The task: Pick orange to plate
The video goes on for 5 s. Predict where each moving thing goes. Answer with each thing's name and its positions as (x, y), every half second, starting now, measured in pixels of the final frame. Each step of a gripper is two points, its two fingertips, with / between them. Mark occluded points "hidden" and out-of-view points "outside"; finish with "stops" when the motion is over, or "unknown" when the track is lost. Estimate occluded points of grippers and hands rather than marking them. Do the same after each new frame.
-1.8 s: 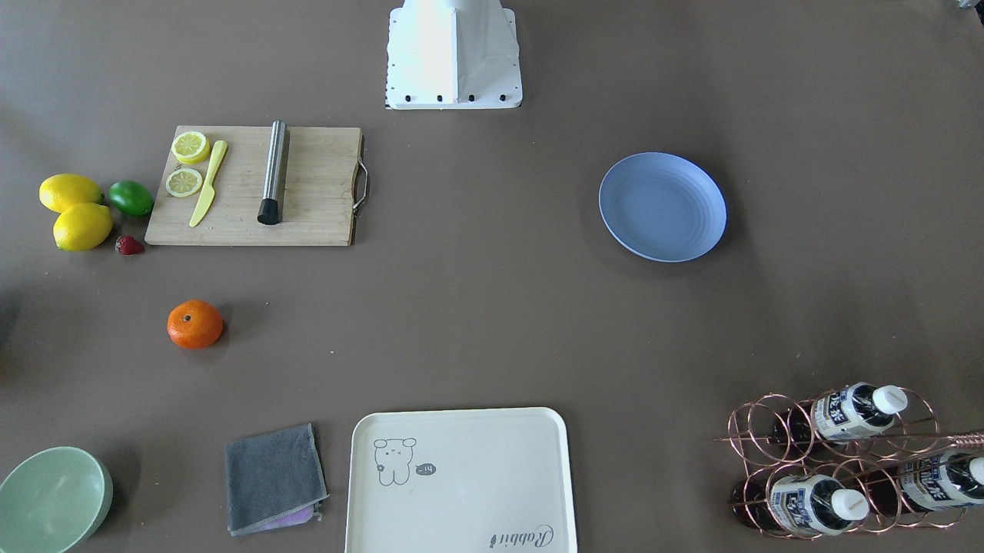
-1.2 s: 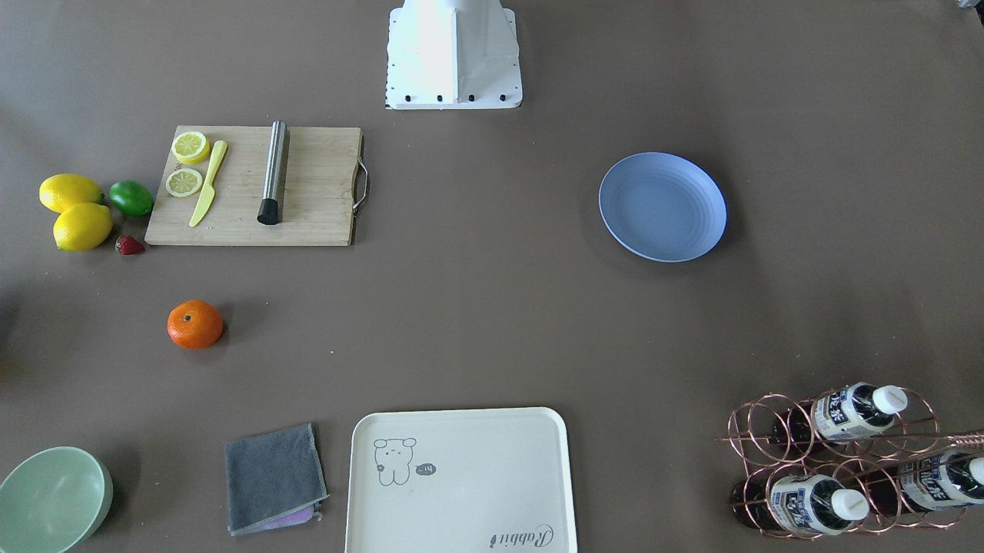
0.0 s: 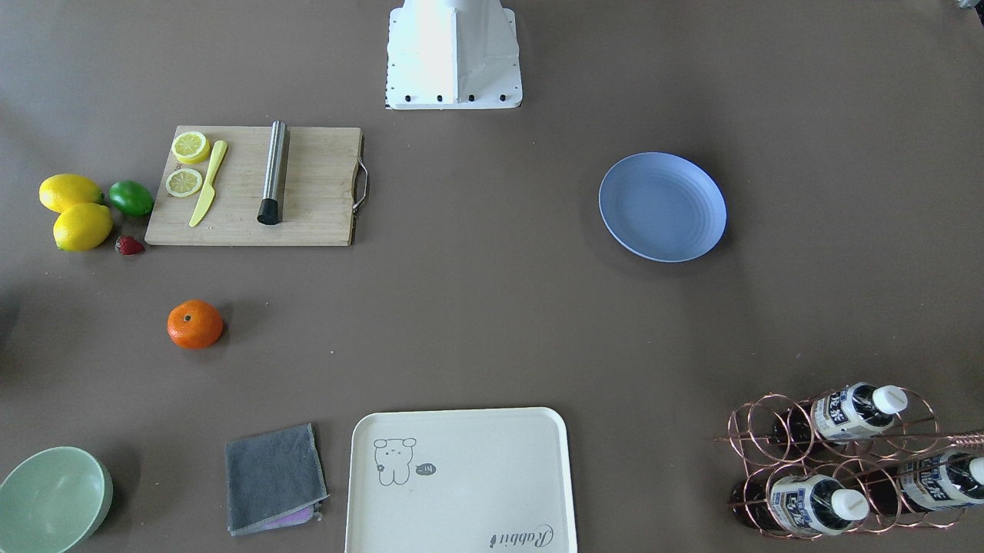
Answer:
blue plate: (663, 207) (663, 207) (663, 207) (663, 207) (663, 207) (662, 207) (662, 207) (661, 207) (600, 224) (530, 243) (469, 277)
robot's left gripper: outside outside outside/(980, 186) (900, 217)/(854, 201) (782, 221)/(742, 208) (733, 221)/(702, 210) (716, 220)/(700, 215) (712, 220)/(709, 219) (683, 218)/(681, 217) (569, 256)/(568, 256) (521, 284)/(519, 284)
robot's right gripper: outside outside outside outside (43, 236)/outside (63, 239)/outside stops

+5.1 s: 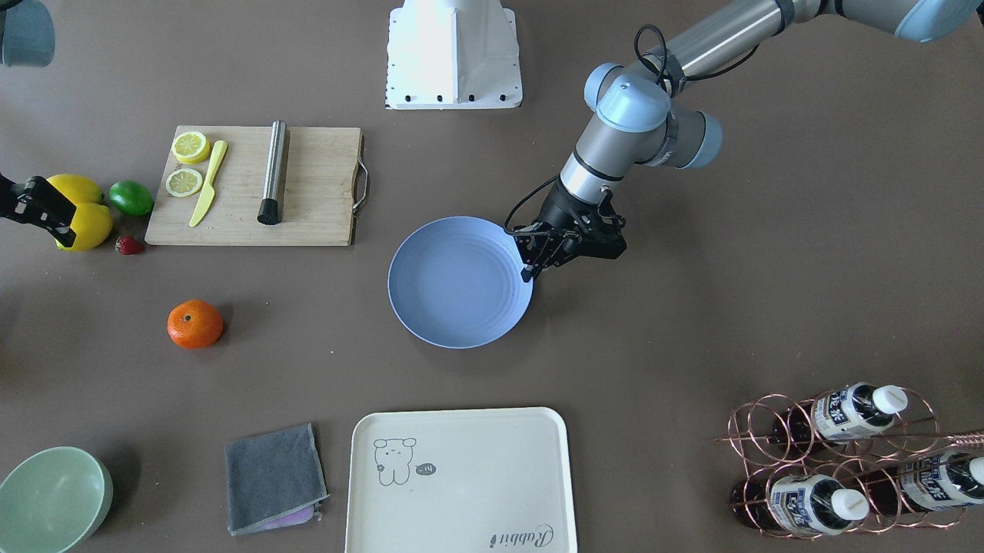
orange: (195, 324) (195, 324) (195, 324) (195, 324) (195, 324) (195, 324) (195, 324) (195, 324) (195, 324) (195, 324) (255, 312)
robot's left gripper: (519, 286)/(517, 286) (536, 279)/(509, 275) (718, 270)/(669, 260) outside/(933, 235) outside outside outside outside outside outside outside
robot's right gripper: (70, 243)/outside (77, 244)/(4, 247) (116, 258)/(44, 265) (129, 262)/(57, 270) (129, 264)/(57, 272) (129, 273)/(60, 279) (200, 314)/(140, 317) (214, 336)/(154, 339) (221, 334)/(163, 337) (226, 330)/(170, 333) (235, 327)/(189, 328)

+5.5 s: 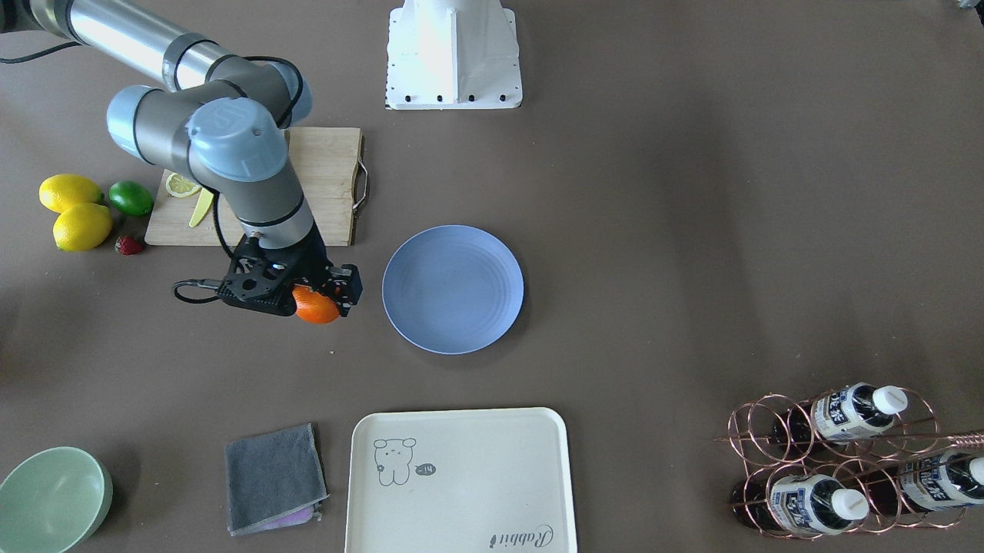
orange: (317, 300) (388, 287) (454, 275) stops
robot's right gripper: (329, 313)/(284, 305) (446, 302)/(405, 289) (474, 288)/(435, 275) (471, 291)/(432, 279) (475, 296)/(422, 284) (385, 312)/(323, 302) (86, 294)/(6, 298) outside outside outside outside

